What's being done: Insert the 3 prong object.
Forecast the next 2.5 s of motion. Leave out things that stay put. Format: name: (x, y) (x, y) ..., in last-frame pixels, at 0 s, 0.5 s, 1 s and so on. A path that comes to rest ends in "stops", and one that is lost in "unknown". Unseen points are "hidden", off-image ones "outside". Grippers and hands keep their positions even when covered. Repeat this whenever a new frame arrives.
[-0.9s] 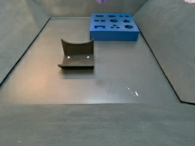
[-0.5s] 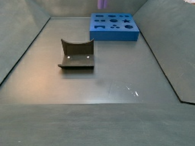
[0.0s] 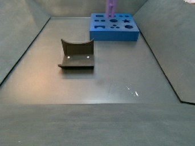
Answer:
purple three-prong peg: (111, 8) (113, 10) (115, 12) (116, 13) stops

